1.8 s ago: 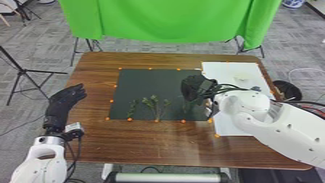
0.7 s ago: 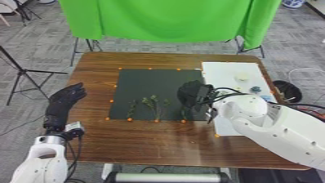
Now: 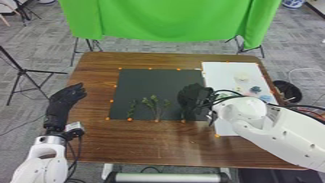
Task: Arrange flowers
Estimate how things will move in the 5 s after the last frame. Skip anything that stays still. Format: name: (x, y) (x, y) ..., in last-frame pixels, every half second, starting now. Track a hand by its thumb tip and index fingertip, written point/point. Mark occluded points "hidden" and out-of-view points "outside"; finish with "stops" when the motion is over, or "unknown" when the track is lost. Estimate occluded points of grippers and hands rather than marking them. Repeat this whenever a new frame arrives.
pale turquoise flower: (235, 96) (235, 96) hidden (235, 96) (235, 96) (235, 96) hidden hidden hidden (148, 92) (121, 102)
left hand: (86, 94)/(83, 83) (86, 95)/(83, 83) (87, 94)/(83, 83) (86, 95)/(83, 83) (85, 95)/(82, 84) (86, 96)/(82, 84) (87, 96)/(84, 85) (87, 96)/(84, 84) (71, 98)/(68, 86) (69, 97)/(65, 86) (84, 92)/(81, 81)
right hand: (185, 109)/(181, 107) (185, 111)/(180, 107) (185, 103)/(179, 98) (194, 71)/(196, 62) (222, 82)/(229, 73) (228, 96)/(235, 88) (228, 99)/(233, 93) (231, 99)/(234, 95) (194, 92)/(193, 90) (146, 93)/(143, 92) (117, 104)/(113, 102)

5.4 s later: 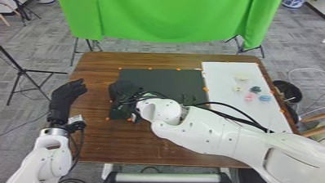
pink flower: (249, 97) (249, 97) (249, 97) hidden hidden hidden (249, 97) (249, 97) hidden (197, 82) (144, 85)
left hand: (87, 89)/(83, 79) (87, 90)/(84, 80) (88, 91)/(84, 80) (84, 93)/(80, 82) (82, 96)/(78, 85) (82, 98)/(78, 87) (83, 99)/(79, 88) (84, 100)/(79, 89) (84, 100)/(79, 89) (82, 100)/(78, 89) (87, 96)/(83, 85)
right hand: (118, 106)/(114, 104) (120, 105)/(117, 102) (122, 104)/(118, 98) (127, 86)/(124, 68) (163, 74)/(164, 51) (216, 81)/(223, 65) (231, 92)/(239, 80) (241, 100)/(250, 90) (230, 100)/(237, 92) (201, 87)/(205, 82) (145, 88)/(144, 82)

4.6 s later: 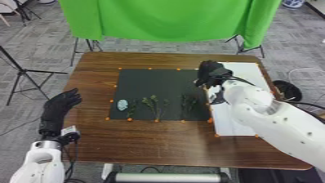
pink flower: (197, 82) (131, 86) (131, 90) (131, 91) stops
left hand: (82, 100)/(78, 89) (88, 95)/(84, 84) (89, 93)/(85, 82) (90, 93)/(86, 83) (91, 93)/(87, 83) (92, 94)/(88, 83) (91, 96)/(87, 85) (90, 98)/(86, 88) (90, 100)/(86, 89) stops
right hand: (196, 85)/(198, 80) (132, 88)/(131, 83) (132, 93)/(129, 87) (131, 92)/(129, 87) (130, 92)/(128, 86) (133, 94)/(128, 88) (156, 80)/(158, 71) (219, 54)/(231, 42) (260, 65)/(275, 59) (266, 86)/(278, 81) (260, 98)/(272, 86)

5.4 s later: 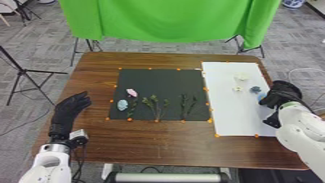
light blue flower with yellow centre: (263, 98) (266, 74) (208, 78) (149, 82) (148, 92) (147, 93) stops
small white daisy: (237, 89) (237, 89) hidden hidden hidden hidden hidden hidden hidden (236, 88) (229, 83)
right hand: (259, 103)/(267, 96) (264, 80)/(271, 71) (208, 83)/(212, 75) (153, 87)/(152, 79) (153, 96)/(150, 90) (151, 98)/(148, 91) (149, 95)/(147, 88) (154, 79)/(156, 66) (194, 77)/(199, 65) (225, 76)/(233, 65) (221, 75)/(228, 67)

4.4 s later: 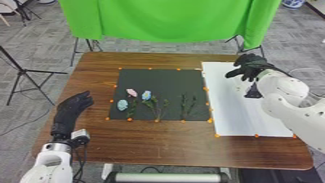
small white daisy: (237, 89) (230, 84) (223, 79) (216, 74) (170, 81) (162, 91) (162, 94) (161, 97) stops
right hand: (225, 76)/(234, 65) (222, 76)/(229, 66) (218, 75)/(224, 68) (215, 74)/(219, 70) (170, 85)/(170, 79) (163, 95)/(162, 88) (170, 83)/(173, 75) (177, 71)/(183, 62) (208, 70)/(218, 62) (246, 77)/(258, 71) (247, 83)/(257, 78)

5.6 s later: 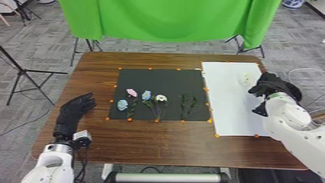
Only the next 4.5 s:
dark teal flower: (257, 89) (225, 88) (193, 86) (187, 90) (185, 93) stops
right hand: (248, 91)/(256, 86) (219, 90)/(225, 85) (190, 89)/(194, 83) (186, 93)/(188, 86) (184, 92)/(187, 81) (198, 60)/(206, 40) (233, 62)/(247, 47) (235, 76)/(247, 68) (237, 86)/(244, 77) (236, 86)/(243, 78)

